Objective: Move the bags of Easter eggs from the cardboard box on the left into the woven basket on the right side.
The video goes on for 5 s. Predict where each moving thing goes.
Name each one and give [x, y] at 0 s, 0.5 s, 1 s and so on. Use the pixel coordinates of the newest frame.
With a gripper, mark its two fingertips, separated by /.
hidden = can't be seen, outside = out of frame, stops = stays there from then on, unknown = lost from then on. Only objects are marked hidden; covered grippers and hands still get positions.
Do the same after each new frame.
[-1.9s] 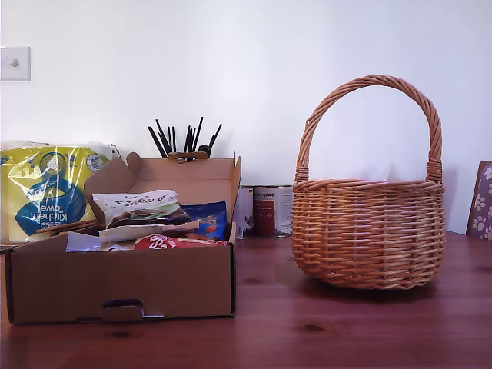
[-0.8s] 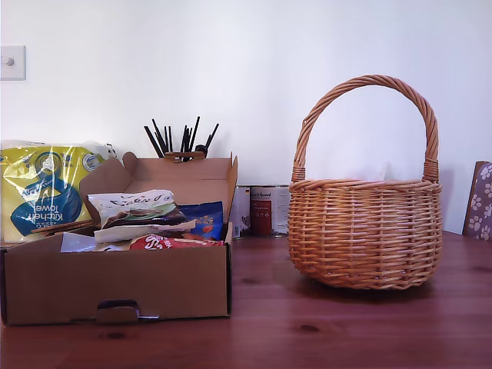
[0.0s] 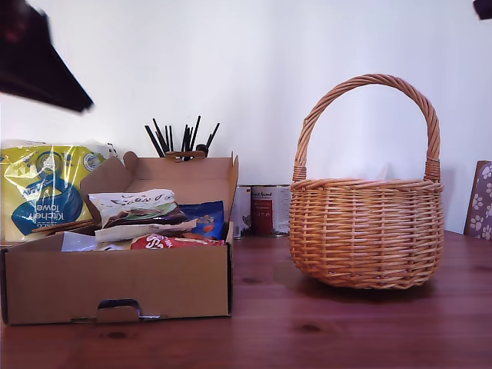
white Galaxy egg bag: [138, 215] [138, 215] [138, 217] [140, 217] [139, 216] [139, 217] [139, 219] [135, 224] [142, 133] [247, 72] [327, 81]
white Galaxy egg bag: [115, 260] [115, 260] [115, 261] [115, 261] [117, 261] [118, 261] hidden hidden [125, 261] stops
left gripper: [83, 110]/[91, 105] [148, 187]/[154, 183] [159, 234]/[164, 229] [157, 233]/[163, 228] [152, 231]/[160, 226] [149, 233]/[157, 228] [146, 247]/[155, 241] [137, 245]/[146, 240] [145, 142]/[152, 137] [253, 77]/[258, 71] [336, 86]/[342, 79]
right gripper: [474, 5]/[480, 18] [454, 12]/[461, 25] [448, 29]/[454, 42] [438, 15]/[443, 28] [437, 16]/[442, 29] [436, 16]/[441, 29] [436, 16]/[441, 29] [436, 16]/[441, 29] [436, 16]/[441, 29] [465, 36]/[471, 48] outside

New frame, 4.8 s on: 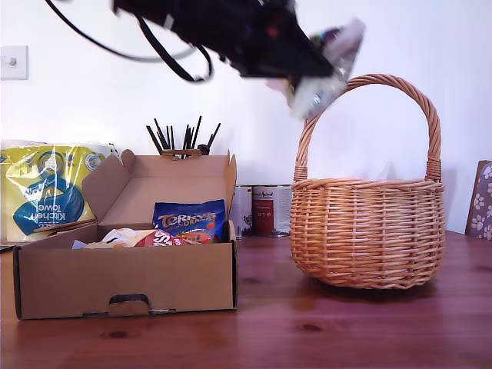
white Galaxy egg bag: [319, 71] [345, 105] [371, 138] hidden hidden hidden hidden hidden hidden hidden hidden
red and cream egg bag: [157, 246] [157, 246] [157, 246] [157, 246] [157, 246] [161, 246] [161, 246] [156, 246] [156, 246] [163, 239] [173, 232]
left gripper: [328, 76]/[334, 69] [355, 109]/[361, 103] [382, 142]/[387, 136] [373, 144]/[380, 138] [350, 112]/[357, 108] [268, 94]/[274, 89] [149, 145]/[156, 140] [92, 175]/[132, 165] [93, 229]/[151, 215] [126, 241]/[186, 216] [166, 246]/[219, 214]

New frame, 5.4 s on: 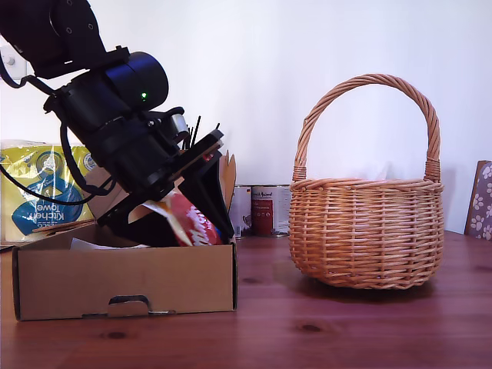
red and cream egg bag: [184, 228] [196, 204] [204, 162] [231, 93] [335, 42] [366, 120] [365, 150] [356, 167] [349, 168] stops
white Galaxy egg bag: [121, 261] [130, 261] [135, 261] stops
blue Terry's egg bag: [188, 234] [194, 234] [197, 234] stops
open cardboard box: [133, 244] [142, 243] [149, 244] stops
left gripper: [196, 256]/[232, 238] [203, 222]/[222, 213] [205, 172]/[218, 165] [229, 97]/[243, 90] [330, 50]/[341, 37] [359, 125]/[369, 117] [358, 148]/[374, 138] [351, 158]/[374, 144] [308, 144]/[330, 134] [261, 141]/[273, 137] [234, 121]/[241, 118]

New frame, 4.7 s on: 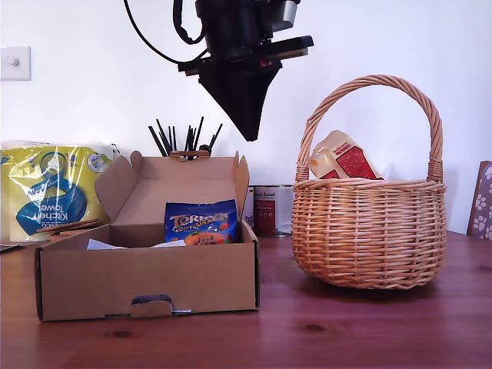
white Galaxy egg bag: [137, 261] [137, 261] [137, 261] [135, 261] [135, 266] [135, 268] [160, 222] [203, 143] [263, 75] [371, 61] [378, 105]
left gripper: [248, 140]/[255, 139] [225, 109]/[232, 105] [133, 96]/[141, 91] [165, 187]/[171, 181] [149, 248]/[161, 238] [149, 273]/[159, 264] [173, 223]/[180, 216] [207, 141]/[213, 134] [260, 70]/[266, 63] [370, 58]/[375, 50] [380, 103]/[386, 96]

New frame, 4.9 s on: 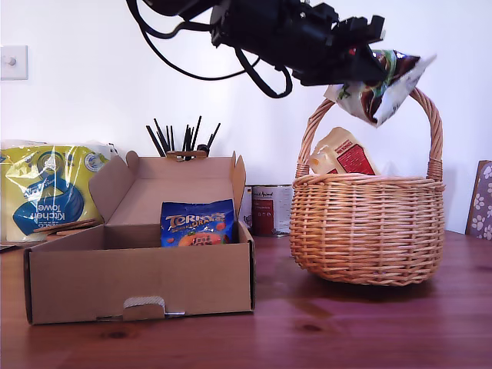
red and cream egg bag: [347, 169] [338, 200] hidden hidden [337, 202] stops
white Galaxy egg bag: [378, 84] [377, 188] [371, 195] stops
blue Terry's egg bag: [197, 235] [197, 235] [197, 235] [198, 235] [199, 235] [199, 235] [197, 235] [195, 235] [193, 235] [191, 193] [189, 141]
left gripper: [381, 81]/[387, 74] [377, 194]/[385, 187] [347, 204]/[370, 195] [324, 134]/[350, 124] [288, 76]/[315, 66] [193, 145]/[223, 144] [180, 205]/[211, 213] [190, 227]/[213, 231] [200, 242]/[214, 236] [201, 205]/[211, 198] [199, 156]/[207, 149]

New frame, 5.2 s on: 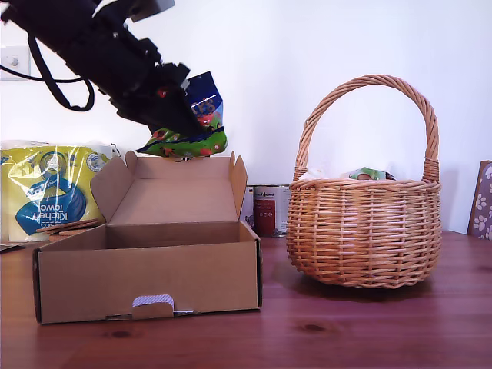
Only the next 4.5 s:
blue Terry's egg bag: [188, 120] [272, 74] [328, 93] [370, 130] [375, 164] [364, 177] [363, 179] [358, 184] stops
left gripper: [198, 136]/[205, 129] [277, 88]/[286, 76] [331, 107]/[341, 95] [368, 146]/[384, 137] [367, 184]/[394, 176] [353, 199]/[387, 190] [341, 181]/[365, 176] [279, 152]/[289, 148] [114, 74]/[121, 67] outside

